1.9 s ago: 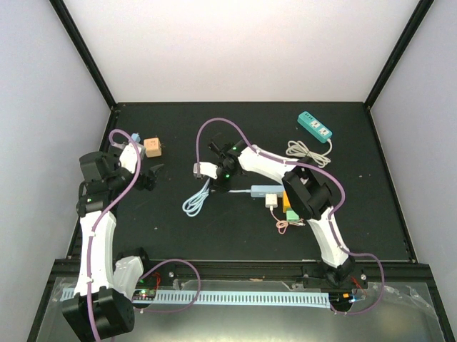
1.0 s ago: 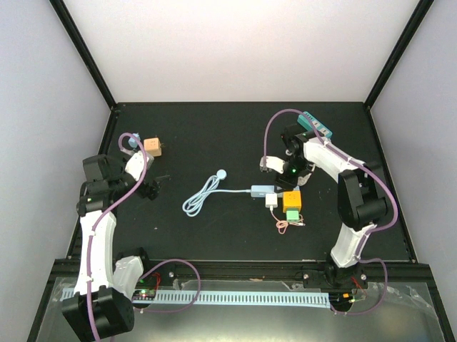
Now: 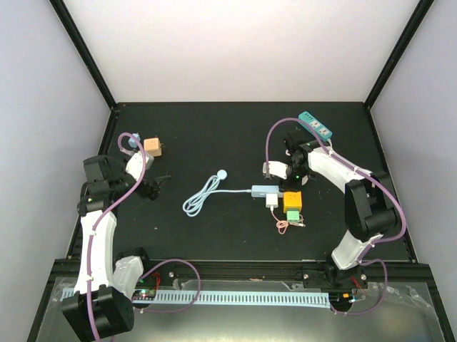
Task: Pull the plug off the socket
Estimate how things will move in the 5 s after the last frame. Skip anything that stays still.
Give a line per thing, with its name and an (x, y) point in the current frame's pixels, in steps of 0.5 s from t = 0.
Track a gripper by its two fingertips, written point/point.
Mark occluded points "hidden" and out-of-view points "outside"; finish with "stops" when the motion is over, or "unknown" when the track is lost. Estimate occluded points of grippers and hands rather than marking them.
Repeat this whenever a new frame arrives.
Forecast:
light blue power strip: (275, 191) (276, 191) (277, 189) (270, 192) (259, 208) (255, 214) (254, 215) (252, 217) (253, 214) (253, 210) (253, 209)
white charger with pink cable: (271, 201) (272, 201) (273, 199) (266, 201) (256, 216) (252, 221) (250, 221) (249, 223) (250, 217) (250, 209) (250, 205)
small green plug: (293, 215) (293, 215) (293, 213) (287, 214) (278, 224) (274, 227) (272, 226) (271, 229) (273, 219) (272, 201) (271, 194)
yellow cube adapter: (292, 201) (292, 201) (293, 199) (286, 202) (278, 215) (274, 220) (272, 221) (271, 223) (271, 216) (271, 206) (271, 202)
left gripper: (163, 187)/(171, 176) (163, 187)/(172, 177) (164, 187)/(172, 177) (165, 188)/(173, 178) (180, 207)/(188, 197) (221, 221)/(227, 209) (243, 226)/(249, 214) (246, 228)/(252, 216) (245, 223)/(249, 211) (233, 216)/(236, 204) (224, 212)/(226, 201)
right gripper: (281, 193)/(283, 184) (281, 196)/(282, 186) (281, 194)/(283, 184) (272, 195)/(275, 187) (262, 208)/(265, 201) (258, 214)/(261, 206) (256, 214)/(260, 207) (255, 214)/(259, 207) (254, 207)/(258, 200) (273, 189)/(278, 177) (283, 199)/(287, 184)

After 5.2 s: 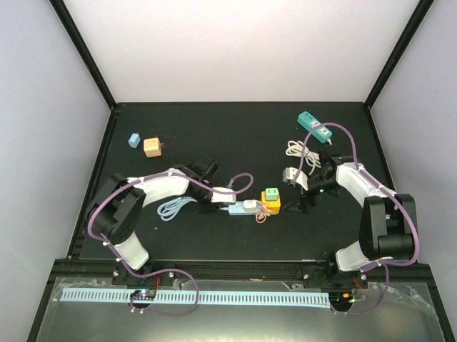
light blue power strip: (253, 209) (252, 208) (246, 207) (233, 206) (217, 208) (216, 208) (215, 209) (211, 210) (208, 210) stops
white charger with pink cable: (250, 205) (249, 205) (243, 204) (230, 203) (214, 205) (212, 205) (211, 205) (207, 206) (202, 202) (191, 190) (164, 163)
small green plug: (271, 194) (270, 194) (264, 194) (249, 192) (232, 193) (230, 194) (229, 195) (226, 195) (223, 195) stops
yellow cube adapter: (271, 202) (270, 202) (263, 200) (250, 199) (233, 201) (231, 202) (230, 202) (226, 202) (223, 203) stops
left gripper: (222, 212)/(224, 200) (217, 203)/(213, 190) (217, 209)/(212, 196) (218, 212)/(214, 199) (211, 212)/(209, 199) (211, 212)/(210, 199) (211, 210)/(210, 200) (207, 211)/(205, 201) (202, 207)/(199, 198) (190, 195)/(187, 185) (162, 168)/(164, 158)
right gripper: (283, 209)/(287, 194) (274, 211)/(274, 196) (263, 209)/(263, 194) (249, 208)/(250, 193) (232, 209)/(233, 194) (231, 209)/(231, 194) (230, 210)/(230, 195) (225, 211)/(226, 195) (222, 210)/(223, 195) (219, 211)/(221, 196) (218, 212)/(220, 197)

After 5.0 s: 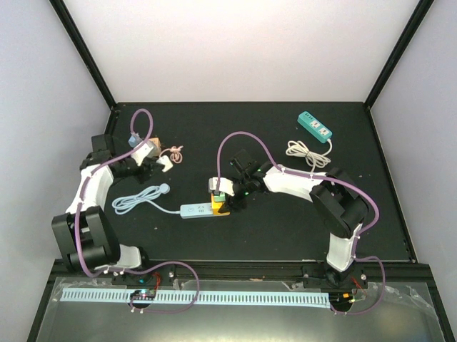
white charger with pink cable: (165, 163) (157, 163) (166, 162) (176, 154) (174, 153) stops
left gripper: (163, 168)/(165, 158) (154, 167)/(158, 159) (163, 167)/(166, 157) (173, 158)/(178, 149) (172, 158)/(178, 149) (171, 164)/(181, 155) (181, 182)/(189, 173) (195, 195)/(201, 187) (209, 203)/(212, 194) (216, 202)/(216, 191) (218, 201)/(217, 191)

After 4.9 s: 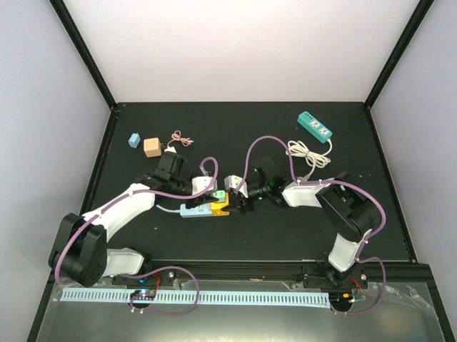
small green plug: (219, 195) (219, 196) (217, 197) (215, 196) (216, 199) (195, 181) (166, 170) (160, 166) (158, 167) hidden hidden
left gripper: (218, 202)/(217, 191) (219, 200)/(218, 192) (217, 201)/(216, 192) (215, 200)/(213, 192) (215, 203)/(213, 194) (194, 184)/(192, 176) (164, 173)/(166, 165) (157, 169)/(160, 162) (152, 170)/(157, 161) (164, 187)/(170, 179) (178, 201)/(183, 193)

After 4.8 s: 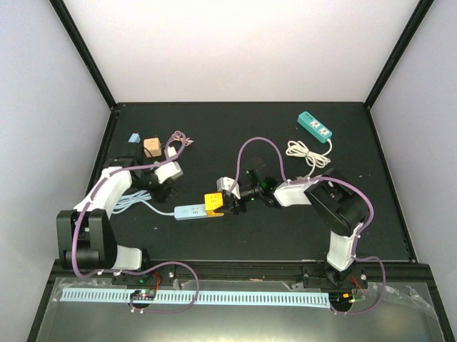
yellow cube adapter: (214, 204) (214, 204) (214, 204) (215, 205) (217, 205) (219, 206) (222, 206) (229, 200) (234, 181) (233, 159) (227, 159)
left gripper: (174, 198)/(179, 190) (185, 205)/(188, 197) (196, 212)/(195, 204) (198, 211)/(197, 204) (200, 211)/(199, 204) (202, 211)/(202, 204) (205, 212)/(204, 205) (200, 203)/(205, 196) (202, 190)/(210, 183) (214, 178)/(221, 168) (226, 170)/(229, 155)
right gripper: (214, 211)/(216, 197) (214, 211)/(216, 197) (214, 211)/(216, 197) (215, 211)/(218, 198) (216, 212)/(219, 198) (218, 212)/(222, 198) (221, 213)/(224, 199) (228, 204)/(232, 191) (233, 182)/(238, 172) (233, 159)/(237, 152) (229, 162)/(232, 152)

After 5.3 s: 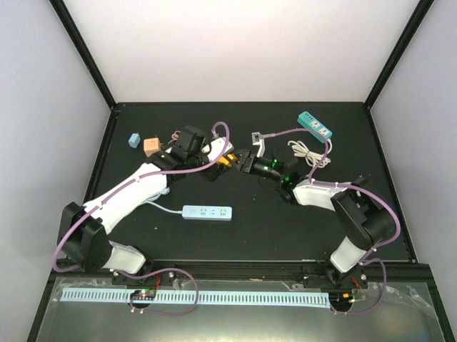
light blue power strip: (207, 213) (207, 213) (207, 213) (207, 213) (207, 213) (208, 213) (230, 214) (270, 195) (286, 190) (305, 184) (308, 184)
yellow cube adapter: (226, 159) (211, 160) (185, 163) (181, 168) (179, 170) stops
left gripper: (227, 170)/(230, 154) (212, 170)/(215, 155) (185, 173)/(191, 159) (178, 177)/(186, 164) (176, 178)/(185, 165) (170, 175)/(182, 162) (167, 175)/(179, 162) (166, 175)/(179, 162) (166, 174)/(178, 161) (165, 174)/(178, 160) (147, 156)/(153, 145)
right gripper: (228, 162)/(232, 152) (223, 165)/(227, 155) (219, 176)/(229, 163) (217, 204)/(223, 192) (209, 215)/(212, 203) (211, 220)/(212, 206) (237, 221)/(237, 207) (272, 202)/(277, 190) (287, 198)/(293, 186) (305, 194)/(313, 183) (311, 167)/(317, 158)

